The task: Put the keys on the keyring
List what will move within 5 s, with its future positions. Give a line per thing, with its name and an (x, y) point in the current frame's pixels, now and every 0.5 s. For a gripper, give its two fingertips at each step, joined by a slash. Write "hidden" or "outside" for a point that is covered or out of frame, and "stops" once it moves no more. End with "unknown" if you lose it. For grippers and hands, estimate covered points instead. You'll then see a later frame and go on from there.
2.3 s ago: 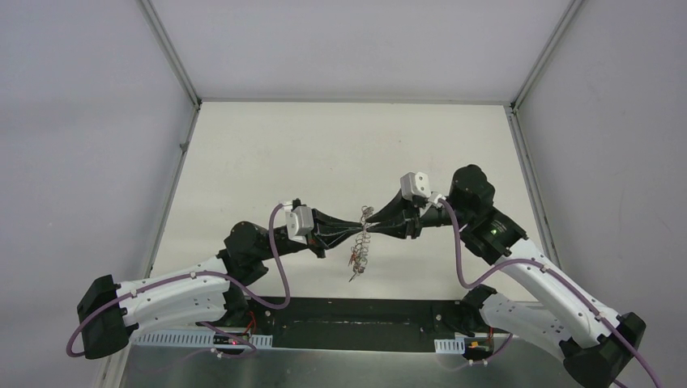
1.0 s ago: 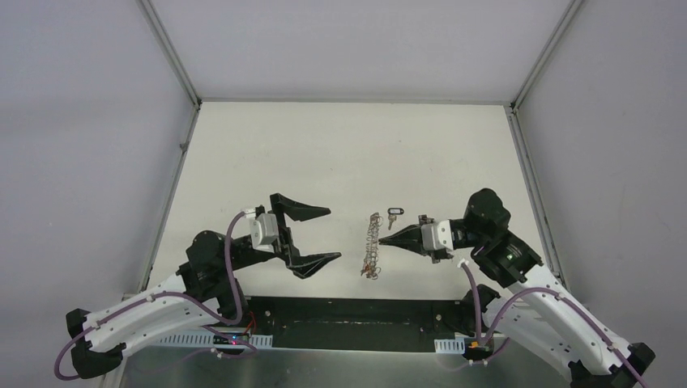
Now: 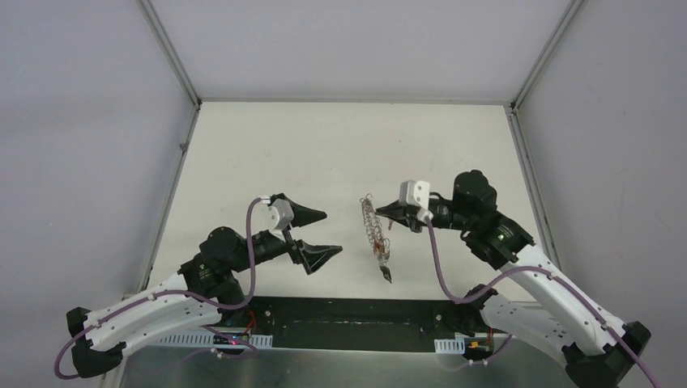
large metal keyring with small loops: (375, 229) (405, 197) (438, 169) (472, 187) (466, 189) (465, 188) (463, 187) (457, 189) (455, 190) (454, 191) (446, 189)
key with black tag: (394, 215) (394, 215) (394, 215) (394, 215) (391, 213) (376, 228) (363, 241) (360, 250) (358, 252) (357, 253) (349, 239)
robot's left gripper: (326, 213)/(342, 245) (320, 230)/(345, 238) (360, 218)/(386, 220) (384, 214)/(402, 215) (381, 207)/(394, 209) (377, 212)/(383, 213) (360, 236)/(363, 237) (358, 242)/(365, 245) (357, 247)/(361, 248) (355, 249)/(356, 249) (353, 235)/(353, 235)
robot's right gripper: (376, 210)/(376, 210) (395, 165)/(395, 165) (448, 151)/(448, 151) (478, 166)/(478, 166) (475, 172)/(476, 172) (472, 171)/(472, 171) (468, 170)/(468, 170) (462, 174)/(462, 174) (461, 174)/(461, 174) (460, 174)/(460, 174) (454, 171)/(454, 171)

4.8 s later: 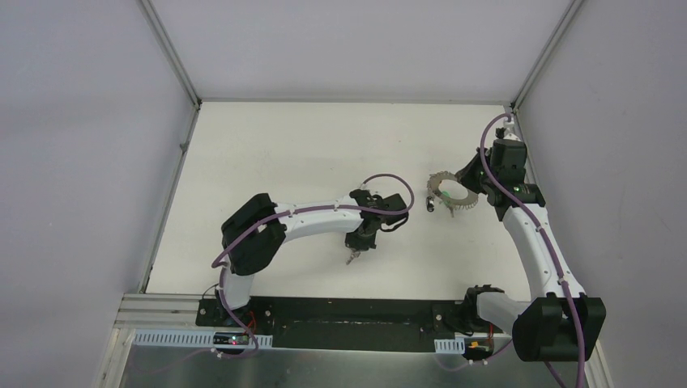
large metal keyring with small loops: (453, 191) (431, 185) (390, 201) (368, 223) (364, 234) (368, 239) (371, 242) stops
key with black tag: (355, 253) (336, 210) (320, 208) (327, 220) (344, 230) (350, 232) (354, 234) hidden hidden hidden hidden
robot's left gripper: (355, 246)/(355, 246) (332, 211)/(332, 211) (314, 199)/(314, 199) (323, 216)/(323, 216) (352, 231)/(352, 231) (355, 231)/(355, 232) (354, 228)/(354, 229) (361, 233)/(361, 233) (366, 231)/(366, 232) (367, 236)/(367, 236) (370, 236)/(370, 237)
robot's right gripper: (458, 174)/(458, 174) (437, 168)/(437, 168) (390, 187)/(390, 187) (372, 210)/(372, 210) (368, 219)/(368, 219) (371, 226)/(371, 226) (376, 237)/(376, 237) stops

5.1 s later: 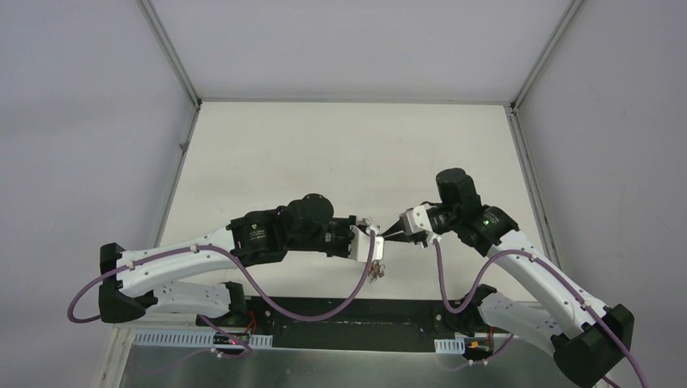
robot's left gripper: (369, 238)/(369, 238) (368, 240)/(368, 241) (367, 240)/(367, 240) (364, 240)/(364, 240) (359, 231)/(360, 251) (351, 218)/(361, 245) (336, 185)/(358, 206) (349, 212)/(355, 236) (359, 215)/(361, 230) (365, 222)/(366, 229) (370, 230)/(370, 231)

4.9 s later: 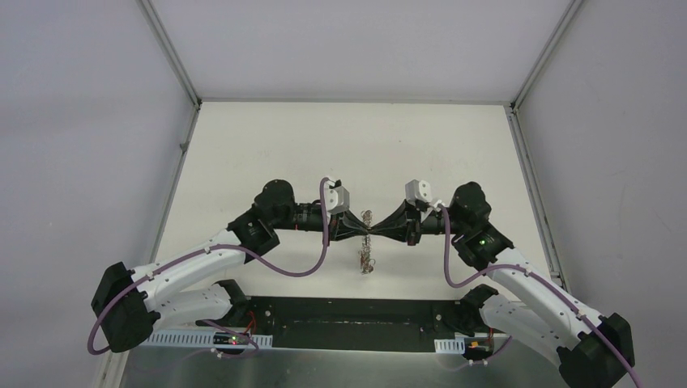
large metal keyring with small loops: (366, 240) (361, 240) (348, 235) (343, 232) (341, 233) (337, 234) (338, 236) (342, 239) stops
key with black tag: (366, 264) (358, 264) (348, 260) (350, 262) (347, 264) (338, 260) (342, 264) (350, 271) (346, 270) (343, 266) (337, 273)
robot's left gripper: (370, 231)/(370, 231) (364, 228)/(364, 228) (351, 223)/(351, 223) (345, 226)/(345, 226) (340, 224)/(340, 224) (340, 227)/(340, 227) (340, 227)/(340, 227) (341, 227)/(342, 227) (332, 221)/(337, 236) (331, 230)/(334, 241) (339, 230)/(339, 232)
robot's right gripper: (369, 230)/(369, 230) (370, 231)/(370, 224) (368, 234)/(367, 214) (354, 219)/(355, 204) (343, 221)/(343, 215) (338, 224)/(338, 224) (338, 226)/(338, 224) (338, 227)/(338, 227) stops

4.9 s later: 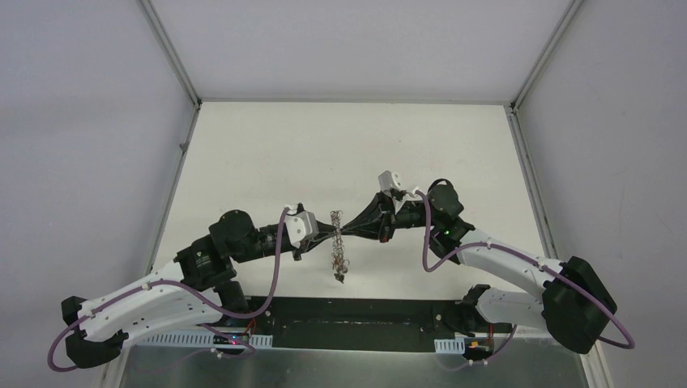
large metal keyring with small loops: (338, 242) (340, 244) (340, 246) (341, 247) (345, 246) (344, 244) (333, 245) (326, 248) stops
robot's left gripper: (338, 230)/(339, 232) (341, 228)/(343, 234) (337, 226)/(340, 238) (335, 230)/(338, 241) (343, 236)/(344, 240) (343, 238)/(343, 238) (334, 237)/(334, 237) (327, 238)/(327, 238) (323, 241)/(323, 241) stops
robot's right gripper: (340, 230)/(340, 230) (341, 232)/(341, 232) (341, 232)/(341, 232) (342, 236)/(342, 236) (342, 236)/(342, 236) (342, 236)/(342, 235) (348, 244)/(345, 224) (336, 242)/(334, 229) (325, 240)/(325, 235) (321, 239)/(320, 237) (320, 239)/(320, 239)

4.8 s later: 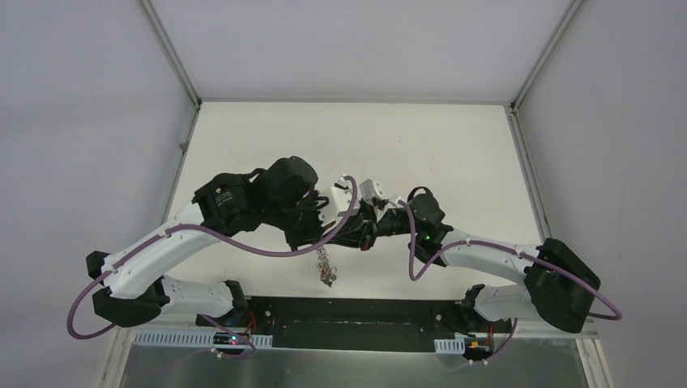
robot's left gripper: (323, 241)/(323, 241) (308, 233)/(311, 242) (319, 240)/(321, 250) (324, 240)/(325, 246) (322, 245)/(323, 249) (324, 246)/(324, 247) (318, 239)/(318, 239) (321, 238)/(322, 239) (319, 243)/(319, 243) stops
robot's right gripper: (320, 239)/(320, 239) (321, 241)/(321, 241) (321, 242)/(321, 242) (321, 243)/(321, 243) (321, 243)/(321, 243) (321, 242)/(321, 242) (325, 244)/(323, 233) (331, 248)/(330, 226) (326, 242)/(325, 230) (320, 240)/(320, 235) (319, 240)/(318, 238)

